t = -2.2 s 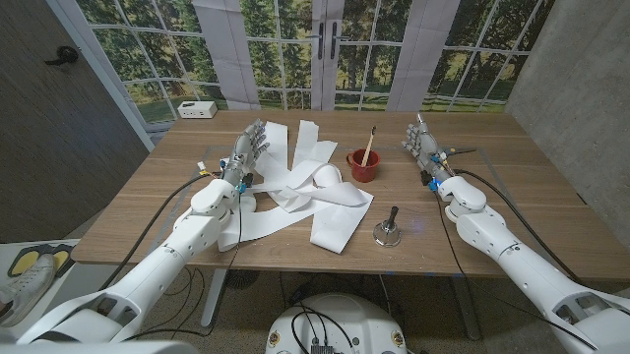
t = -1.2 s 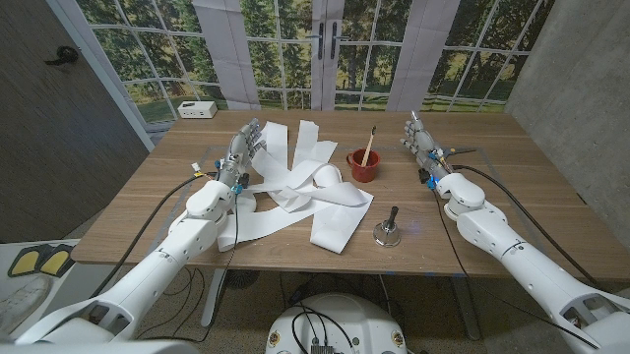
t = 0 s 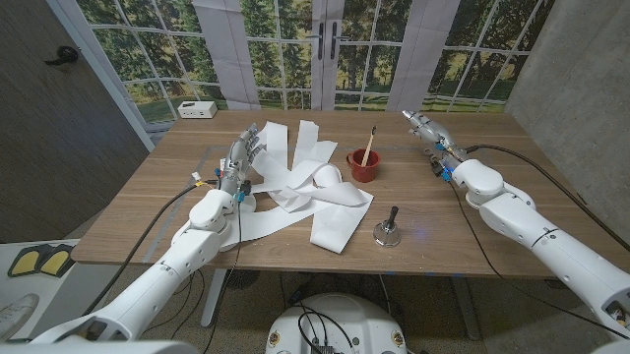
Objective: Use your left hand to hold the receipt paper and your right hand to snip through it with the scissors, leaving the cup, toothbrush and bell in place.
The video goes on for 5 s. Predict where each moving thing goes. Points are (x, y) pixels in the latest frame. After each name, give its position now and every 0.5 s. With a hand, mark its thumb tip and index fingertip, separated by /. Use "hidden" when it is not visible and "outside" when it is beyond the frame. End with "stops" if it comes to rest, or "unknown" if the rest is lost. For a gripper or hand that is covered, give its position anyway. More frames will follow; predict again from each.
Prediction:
right robot hand: (404, 112)/(411, 115) (397, 117)/(407, 111) (393, 120)/(406, 108) (391, 123)/(405, 105) (391, 125)/(405, 104) (394, 128)/(406, 104) (397, 130)/(408, 104) (402, 133)/(411, 105) (408, 134)/(415, 104) (412, 134)/(419, 106) (417, 135)/(422, 109)

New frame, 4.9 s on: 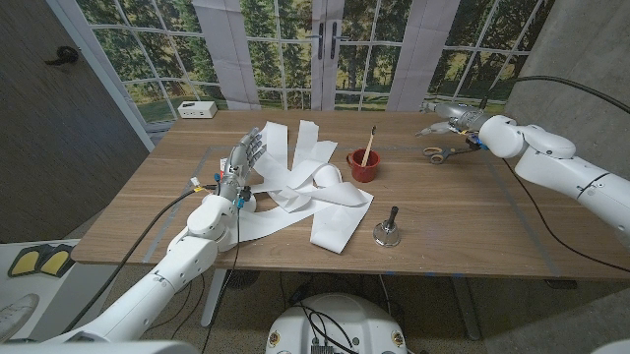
right robot hand: (415, 135)/(421, 108) (421, 136)/(426, 110) (426, 138)/(427, 114) (428, 141)/(426, 118) (429, 145)/(425, 121) (433, 147)/(426, 124) (435, 148)/(428, 127) (438, 150)/(431, 129) (442, 151)/(435, 130) (447, 152)/(441, 131) (452, 151)/(446, 132)

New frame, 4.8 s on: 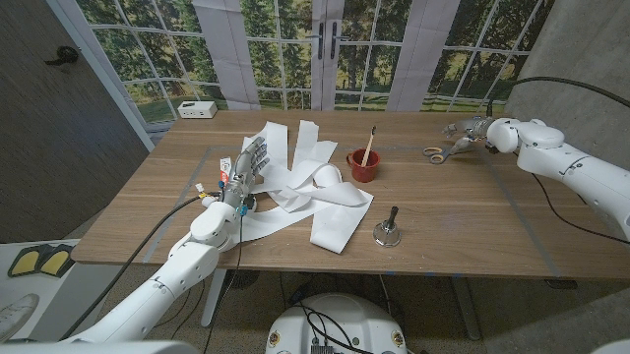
robot's right hand: (448, 143) (450, 144) (453, 146) (452, 147) (449, 148) (447, 149) (447, 151) (446, 152) (445, 152) (444, 154) (443, 157)

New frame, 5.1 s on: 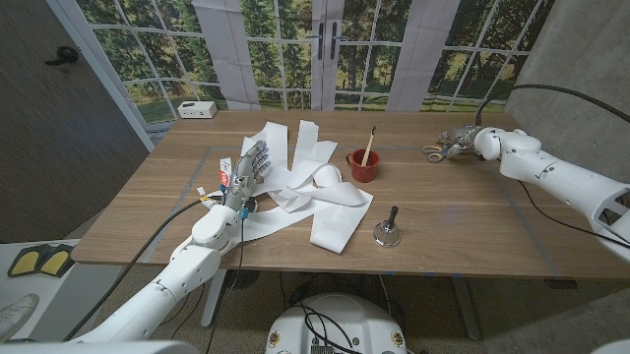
grey and orange scissors: (446, 152) (444, 152) (443, 151) (443, 151) (442, 151) (440, 153) (436, 153) (435, 147) (437, 135) (438, 125) (435, 114)
right robot hand: (446, 155)/(437, 142) (444, 155)/(435, 142) (444, 154)/(434, 142) (443, 154)/(433, 143) (443, 154)/(432, 143) (441, 156)/(430, 145) (438, 156)/(427, 144) (436, 150)/(426, 136) (439, 138)/(431, 123) (439, 128)/(432, 112) (438, 117)/(429, 100)

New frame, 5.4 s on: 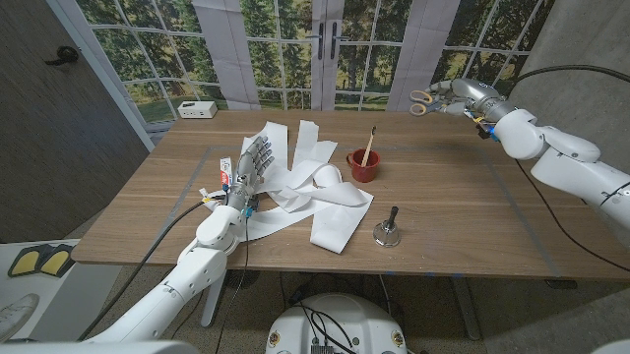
grey and orange scissors: (433, 105) (429, 101) (424, 101) (421, 99) (417, 95) (412, 94) (408, 92) (403, 91) (398, 90) (391, 89) (385, 87)
left robot hand: (260, 137)/(267, 138) (261, 137)/(269, 138) (264, 137)/(272, 138) (265, 136)/(273, 137) (265, 133)/(274, 135) (264, 130)/(274, 131) (263, 126)/(274, 128) (264, 123)/(275, 125) (265, 121)/(279, 124) (266, 118)/(285, 123) (270, 115)/(291, 121)
right robot hand: (436, 109)/(426, 90) (432, 107)/(421, 86) (428, 108)/(416, 84) (424, 108)/(413, 82) (420, 105)/(409, 77) (415, 103)/(404, 74) (410, 101)/(399, 71) (406, 99)/(396, 69) (402, 97)/(391, 67) (396, 95)/(385, 66) (391, 93)/(378, 63)

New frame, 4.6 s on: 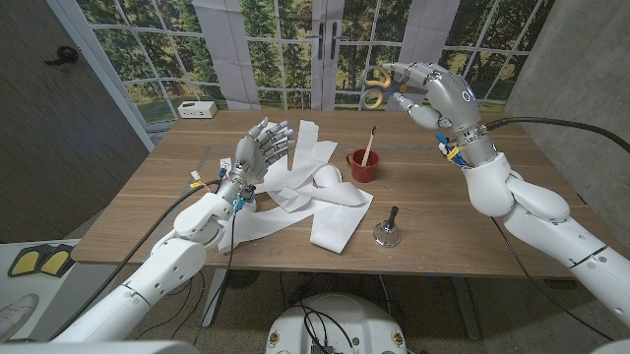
grey and orange scissors: (390, 88) (384, 87) (382, 86) (379, 88) (375, 90) (372, 95) (368, 100) (361, 108) (354, 119) (354, 130) (355, 143)
left robot hand: (267, 117)/(286, 123) (271, 115)/(292, 121) (276, 114)/(300, 126) (285, 119)/(307, 129) (294, 124)/(314, 132) (299, 128)/(318, 134) (302, 132)/(321, 135) (304, 133)/(323, 135) (304, 131)/(326, 136) (304, 133)/(326, 139) (305, 137)/(324, 144)
right robot hand: (395, 94)/(383, 65) (390, 92)/(377, 63) (388, 91)/(373, 63) (385, 94)/(369, 67) (381, 96)/(366, 70) (378, 100)/(361, 75) (374, 104)/(356, 80) (368, 110)/(349, 88) (364, 118)/(341, 100) (363, 130)/(336, 115) (363, 141)/(336, 129)

